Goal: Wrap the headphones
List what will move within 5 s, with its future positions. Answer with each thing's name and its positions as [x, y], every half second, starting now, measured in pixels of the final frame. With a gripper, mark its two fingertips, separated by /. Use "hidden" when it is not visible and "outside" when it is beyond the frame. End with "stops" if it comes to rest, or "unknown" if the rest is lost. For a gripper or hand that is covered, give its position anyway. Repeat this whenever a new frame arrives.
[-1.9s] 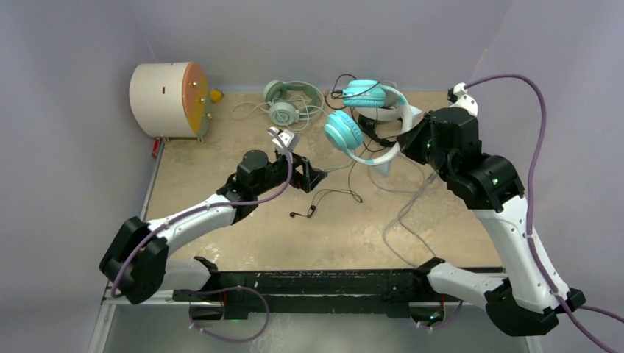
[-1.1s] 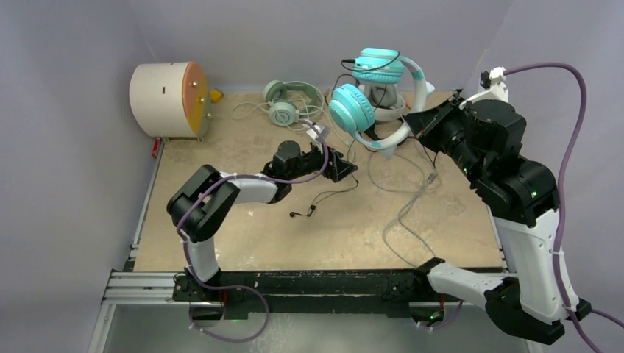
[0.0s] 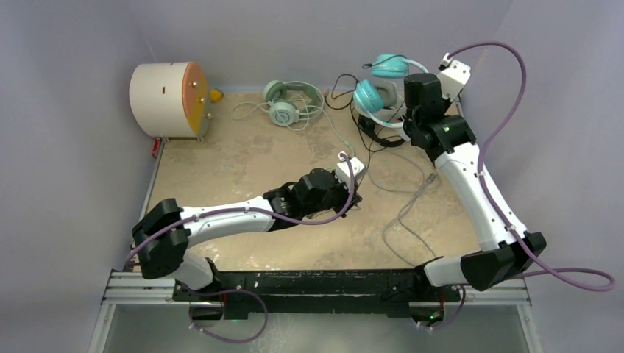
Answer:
turquoise cat-ear headphones: [388, 94] [383, 115] [362, 156] [349, 187] [349, 201] [349, 195] [352, 187] [362, 185] [368, 184] [368, 188] [364, 194]
robot's left gripper: [360, 197]/[361, 198] [334, 202]/[335, 203] [332, 172]/[333, 173] [314, 148]/[315, 149] [324, 139]/[324, 140] [330, 147]/[331, 147] [328, 142]/[329, 143] [316, 130]/[317, 131] [308, 137]/[309, 138] [302, 132]/[303, 133] [321, 125]/[322, 126]
robot's right gripper: [428, 106]/[428, 106] [425, 125]/[425, 125] [398, 157]/[398, 157] [381, 174]/[381, 173] [377, 191]/[377, 191] [375, 184]/[375, 184] [386, 179]/[386, 179] [392, 181]/[392, 181] [404, 178]/[404, 178] [406, 177]/[407, 177] [394, 185]/[394, 185]

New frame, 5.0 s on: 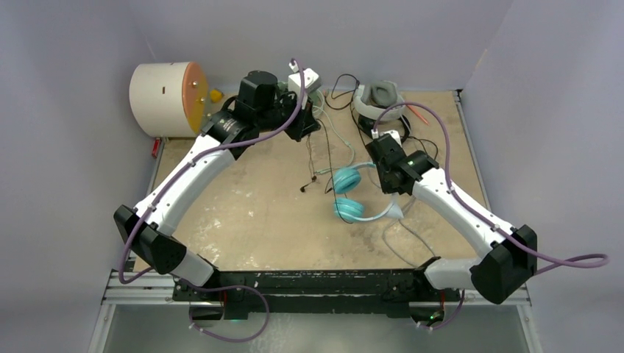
turquoise cat-ear headphones: [365, 193] [352, 202] [341, 208] [336, 196] [332, 185] [345, 176] [357, 161] [362, 145] [369, 144] [378, 145] [390, 114]
robot's left gripper: [320, 125]/[320, 126] [332, 121]/[332, 122] [340, 124]/[340, 125] [341, 125]/[341, 126] [349, 137]/[349, 138] [328, 118]/[329, 118] [307, 147]/[308, 148] [334, 180]/[334, 181] [316, 144]/[318, 145] [273, 115]/[274, 116] [295, 164]/[296, 166]
robot's right gripper: [394, 185]/[394, 185] [380, 192]/[380, 192] [366, 203]/[366, 203] [359, 202]/[359, 202] [359, 191]/[359, 191] [370, 190]/[370, 190] [384, 175]/[384, 175] [385, 158]/[385, 158] [392, 164]/[392, 164] [407, 169]/[407, 169] [414, 139]/[414, 139]

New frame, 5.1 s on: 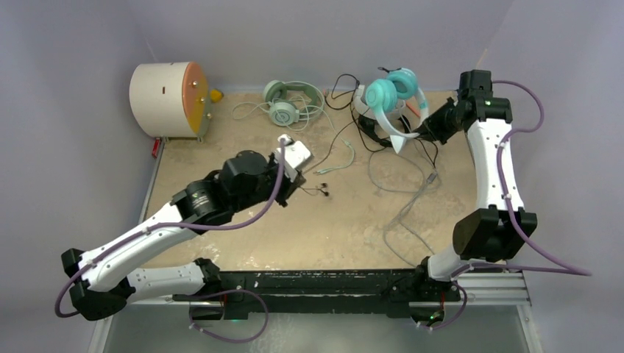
turquoise cat-ear headphones: [395, 105] [414, 111] [387, 131] [358, 190] [342, 216] [337, 224] [333, 221] [323, 182] [317, 151] [318, 139] [322, 125]
robot's left gripper: [305, 179]/[306, 180] [340, 223]/[340, 225] [351, 212]/[351, 214] [318, 175]/[319, 177] [286, 150]/[287, 151] [282, 133]/[283, 134] [277, 143]/[279, 143] [301, 154]/[302, 155] [306, 145]/[316, 154] [306, 151]/[318, 163] [311, 167]/[318, 174]
robot's right gripper: [416, 134]/[416, 134] [430, 141]/[430, 141] [417, 149]/[417, 149] [382, 181]/[383, 181] [363, 196]/[363, 196] [353, 207]/[354, 207] [354, 197]/[354, 197] [358, 159]/[358, 159] [352, 135]/[352, 135] [355, 124]/[355, 124] [361, 111]/[361, 111]

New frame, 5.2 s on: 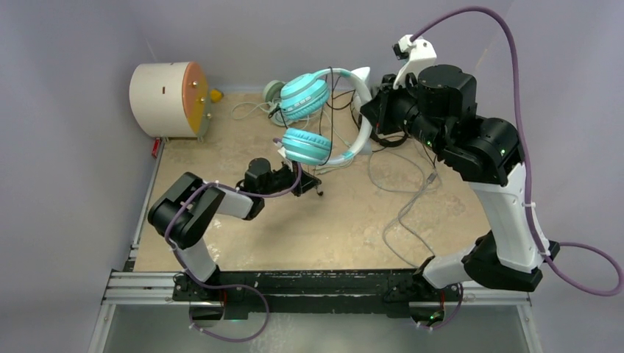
turquoise cat-ear headphones: [326, 116] [352, 88] [375, 84] [384, 114] [366, 164] [344, 192] [337, 201] [339, 194] [337, 173] [333, 162] [330, 160]
robot's left gripper: [320, 180]/[321, 181] [320, 191]/[321, 191] [329, 207]/[330, 208] [321, 189]/[322, 190] [317, 139]/[318, 140] [327, 122]/[329, 124] [326, 124]/[327, 125] [317, 140]/[318, 141] [307, 142]/[314, 149] [293, 148]/[305, 165] [294, 147]/[306, 167]
robot's right gripper: [366, 105]/[366, 105] [394, 83]/[394, 83] [426, 84]/[427, 84] [423, 121]/[423, 121] [392, 157]/[392, 157] [374, 182]/[374, 181] [363, 189]/[363, 189] [369, 184]/[369, 184] [369, 157]/[369, 157] [366, 145]/[366, 145] [363, 146]/[364, 146]

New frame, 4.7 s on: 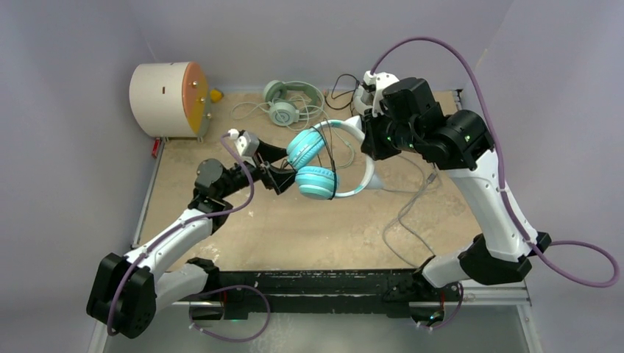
turquoise cat-ear headphones: [331, 160] [330, 160] [326, 159] [325, 157] [316, 155] [298, 167] [282, 179] [270, 185] stops
robot's left gripper: [292, 151]/[304, 170] [304, 150]/[311, 171] [313, 146]/[316, 162] [322, 160]/[322, 161] [311, 174]/[311, 175] [296, 198]/[297, 198] [282, 206]/[282, 206] [263, 218]/[271, 208] [253, 218]/[263, 209] [293, 211]/[294, 211] [315, 189]/[317, 189]
robot's right gripper: [365, 146]/[365, 146] [363, 147]/[363, 147] [358, 147]/[359, 147] [358, 145]/[358, 145] [350, 149]/[350, 149] [328, 171]/[328, 171] [312, 185]/[312, 185] [290, 180]/[297, 180] [281, 173]/[303, 168] [313, 169]/[336, 164] [358, 166]/[383, 165]

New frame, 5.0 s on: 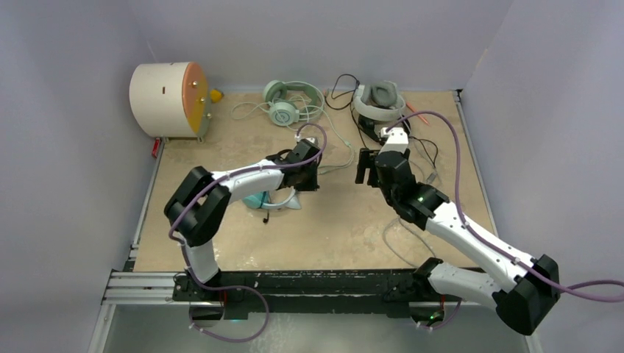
turquoise cat-ear headphones: [269, 185] [241, 192] [232, 194] [232, 194] [232, 194] [232, 194] [231, 194] [226, 192] stops
pale green headphones: [293, 103] [293, 103] [293, 103] [293, 103] [296, 117] [302, 153] [309, 187] [318, 208] [319, 209] [318, 208] [334, 191]
robot's left gripper: [314, 189]/[316, 189] [269, 178]/[270, 177] [248, 163]/[262, 158] [269, 111]/[290, 106] [302, 97]/[320, 98] [310, 131]/[322, 133] [333, 198]/[343, 203] [321, 195]/[336, 202] [301, 203]/[315, 207] [291, 232]/[299, 233] [295, 196]/[306, 197]
robot's right gripper: [359, 165]/[384, 165] [366, 168]/[391, 168] [365, 174]/[392, 172] [358, 180]/[384, 176] [364, 173]/[391, 170] [371, 178]/[398, 175] [370, 185]/[396, 184] [363, 199]/[387, 200] [353, 210]/[365, 209] [349, 216]/[353, 216] [333, 229]/[344, 226]

